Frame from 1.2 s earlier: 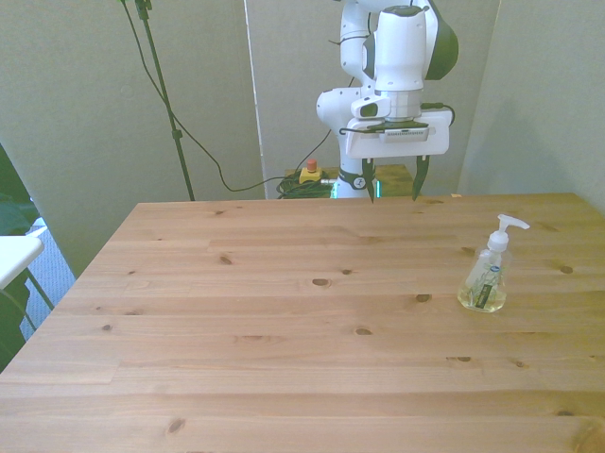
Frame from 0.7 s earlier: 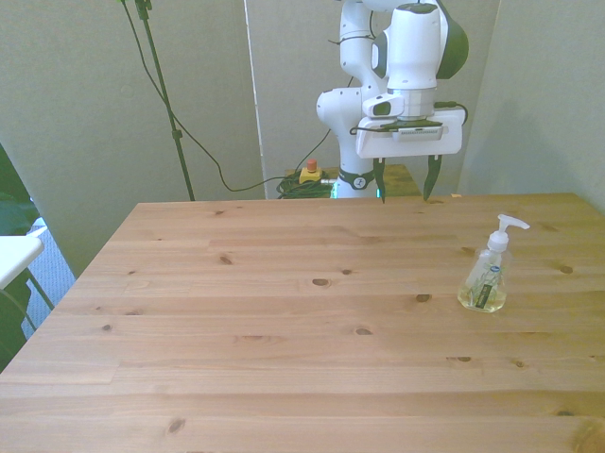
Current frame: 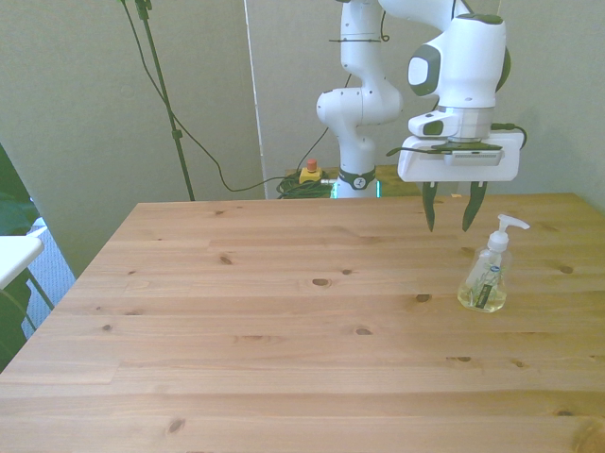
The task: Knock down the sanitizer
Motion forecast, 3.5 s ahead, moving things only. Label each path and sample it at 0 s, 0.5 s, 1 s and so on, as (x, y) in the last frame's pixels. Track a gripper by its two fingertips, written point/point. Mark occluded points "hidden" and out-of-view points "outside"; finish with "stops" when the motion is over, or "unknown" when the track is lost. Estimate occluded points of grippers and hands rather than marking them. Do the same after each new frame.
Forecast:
clear sanitizer pump bottle: (488, 274) (488, 274) (487, 299) (487, 325) (486, 351) stops
robot gripper: (431, 231)/(465, 230) (472, 250)/(487, 248) (474, 265)/(485, 264) (476, 280)/(484, 279) (478, 294)/(482, 294) (482, 267)/(488, 267) (465, 233)/(482, 233) (447, 219)/(475, 219)

